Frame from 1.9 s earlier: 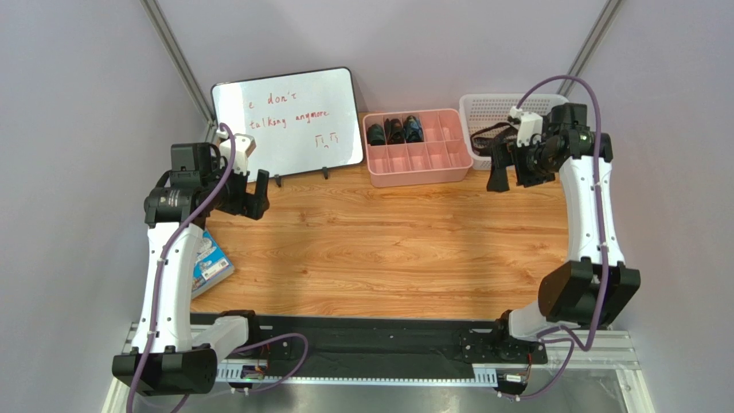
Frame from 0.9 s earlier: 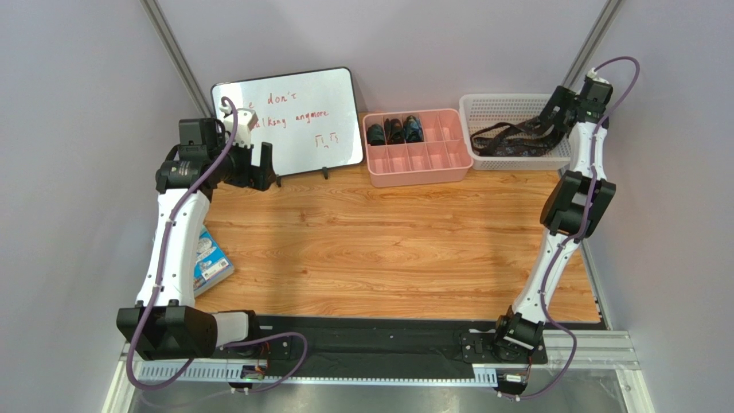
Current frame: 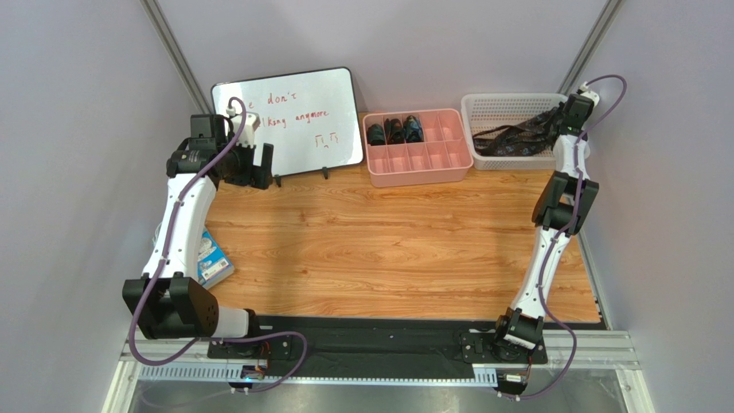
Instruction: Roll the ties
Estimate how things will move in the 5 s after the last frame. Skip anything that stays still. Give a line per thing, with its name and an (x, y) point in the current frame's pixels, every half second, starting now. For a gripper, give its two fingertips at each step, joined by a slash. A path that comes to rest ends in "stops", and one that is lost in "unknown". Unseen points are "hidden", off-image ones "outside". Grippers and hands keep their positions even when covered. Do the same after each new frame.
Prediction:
dark patterned tie: (524, 137) (559, 79) (548, 94) (415, 245) (396, 248) (386, 250) (391, 253) (399, 250) (408, 247) (418, 246) (419, 251)
robot's left gripper: (240, 174)/(271, 180) (234, 163)/(267, 171) (228, 169)/(263, 183) (261, 195)/(285, 220) (322, 234)/(323, 265) (351, 277)/(335, 309) (404, 294)/(387, 316) (413, 299)/(402, 314) (392, 292)/(392, 292) (284, 221)/(288, 238) (299, 224)/(299, 255)
robot's right gripper: (554, 126)/(554, 126) (579, 45)/(579, 45) (561, 65)/(561, 65) (408, 211)/(424, 194) (437, 250)/(455, 238) (403, 262)/(419, 244) (406, 258)/(406, 258) (418, 258)/(418, 258) (436, 266)/(436, 266) (494, 272)/(494, 272) (493, 278)/(493, 278)

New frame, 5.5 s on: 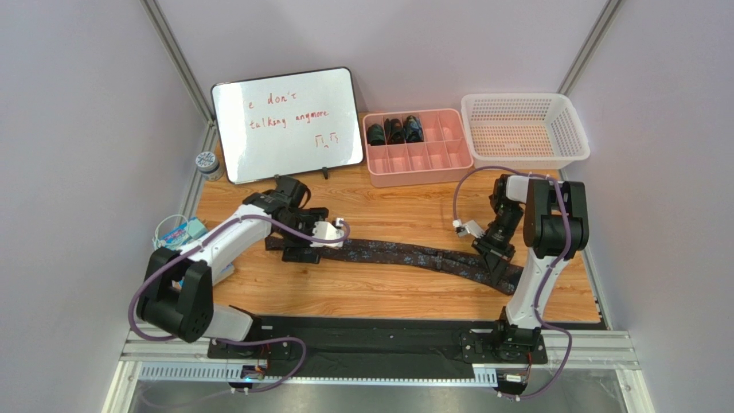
dark patterned tie: (420, 257) (421, 259) (428, 255) (436, 254) (435, 254) (432, 255) (440, 260) (444, 265) (448, 263) stops
robot's left gripper: (311, 230)/(305, 260) (332, 233)/(325, 257) (331, 246)/(329, 253) (312, 215)/(318, 242) (275, 207)/(291, 231) (270, 210)/(289, 235) (276, 229)/(286, 254) (298, 243)/(296, 274) (303, 250)/(301, 262) (310, 243)/(306, 265) (298, 225)/(298, 254)
robot's right gripper: (495, 282)/(495, 282) (503, 284)/(503, 284) (510, 259)/(513, 250) (468, 239)/(475, 211) (391, 270)/(391, 241) (388, 260)/(388, 249) (403, 261)/(403, 260) (409, 276)/(406, 263) (410, 266)/(410, 258) (415, 264)/(415, 248) (380, 224)/(384, 221)

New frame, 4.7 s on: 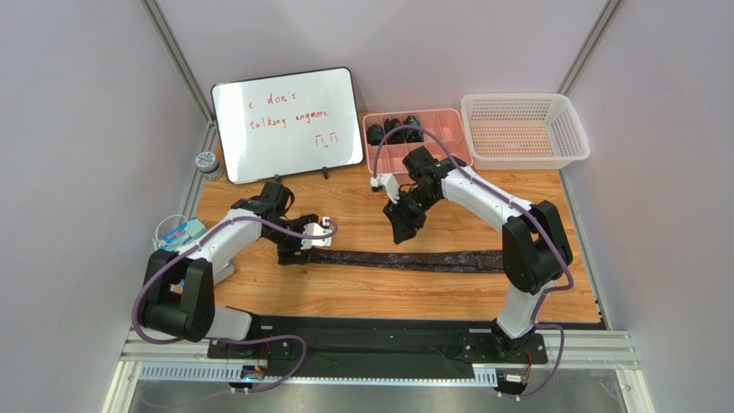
robot's left gripper: (308, 239)/(305, 264) (295, 204)/(300, 239) (301, 232)/(303, 259) (301, 237)/(299, 262) (303, 236)/(299, 260) (305, 245)/(301, 261) (312, 248)/(309, 256) (324, 246)/(322, 253) (335, 247)/(332, 254) stops
robot's right gripper: (396, 244)/(399, 237) (377, 190)/(398, 173) (342, 218)/(353, 220) (332, 245)/(332, 245) (335, 257)/(335, 257) (335, 255)/(335, 255) (336, 255)/(336, 255) (339, 246)/(345, 248) (348, 242)/(356, 246) (341, 248)/(349, 252) (346, 249)/(348, 250)

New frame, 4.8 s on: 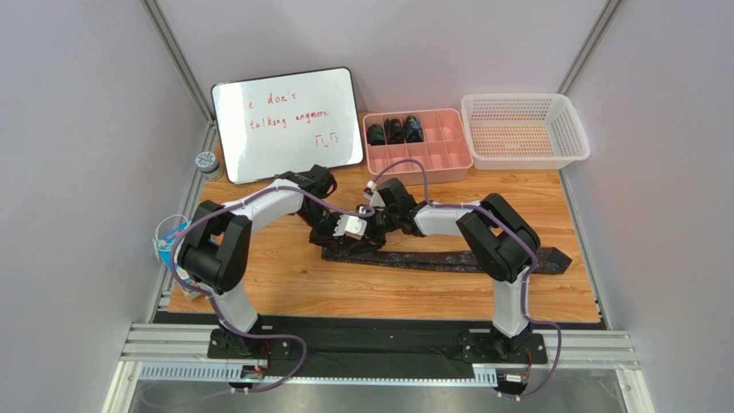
dark patterned tie: (460, 262) (462, 262) (462, 262) (465, 262) (469, 262) (469, 262) (469, 262) (475, 262) (487, 262) stops
robot's left gripper: (338, 245)/(336, 251) (337, 240)/(332, 255) (333, 241)/(327, 261) (335, 249)/(333, 257) (346, 252)/(344, 258) (346, 254)/(344, 260) (346, 254)/(344, 260) (344, 240)/(338, 263) (344, 217)/(356, 232) (344, 256)/(354, 254) (359, 252)/(366, 248)
robot's right gripper: (343, 248)/(350, 251) (351, 254)/(351, 254) (355, 255)/(355, 255) (356, 254)/(356, 254) (353, 252)/(358, 254) (355, 248)/(362, 252) (357, 253)/(363, 256) (365, 254)/(365, 254) (381, 253)/(381, 253) stops

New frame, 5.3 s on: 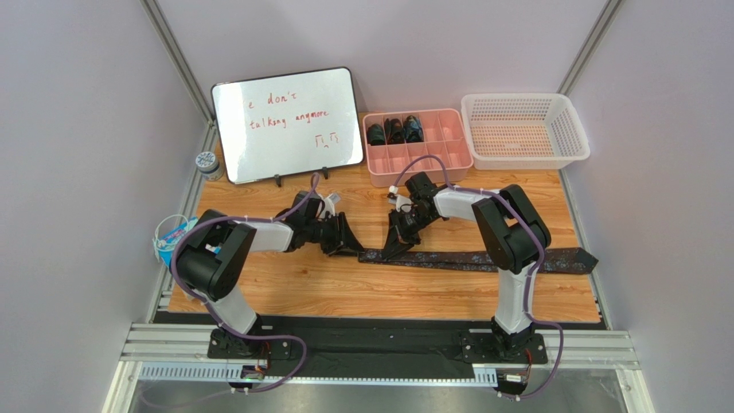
robot's left gripper: (357, 253)/(364, 250) (358, 253)/(363, 250) (362, 253)/(362, 253) (379, 249)/(379, 249) (384, 252)/(384, 252) (378, 255)/(378, 255) (377, 255)/(377, 255) (379, 254)/(379, 254) (390, 253)/(390, 253) stops
robot's right gripper: (384, 257)/(384, 257) (384, 257)/(384, 257) (384, 257)/(384, 257) (384, 257)/(384, 257) (385, 257)/(385, 257) (386, 253)/(391, 254) (389, 254)/(391, 255) (390, 256)/(390, 256) (390, 256)/(390, 256) (392, 255)/(393, 256) (395, 250)/(400, 251)

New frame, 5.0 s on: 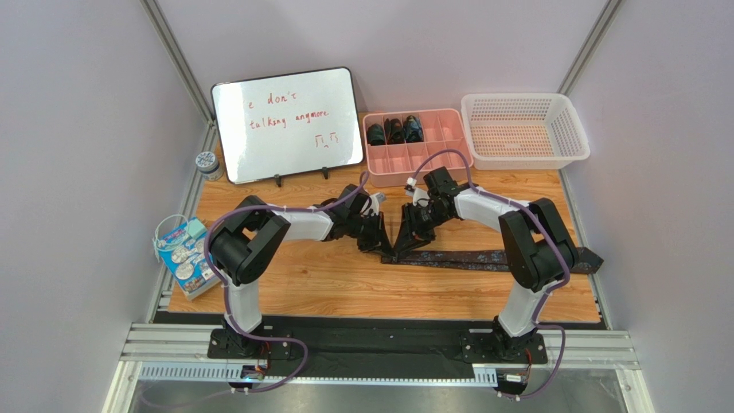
robot's left gripper: (393, 256)/(393, 256) (393, 256)/(393, 256) (393, 256)/(393, 256) (376, 249)/(391, 250) (358, 234)/(365, 254) (379, 262)/(383, 286) (388, 262)/(393, 284) (394, 267)/(395, 276) (395, 266)/(397, 275) (396, 265)/(397, 274) (390, 257)/(396, 280)
robot's right gripper: (395, 249)/(399, 250) (394, 251)/(398, 252) (395, 251)/(395, 251) (393, 252)/(393, 252) (389, 253)/(389, 253) (396, 267)/(396, 267) (398, 268)/(398, 268) (399, 265)/(399, 265) (400, 258)/(408, 260) (399, 267)/(404, 268) (404, 268)/(404, 268)

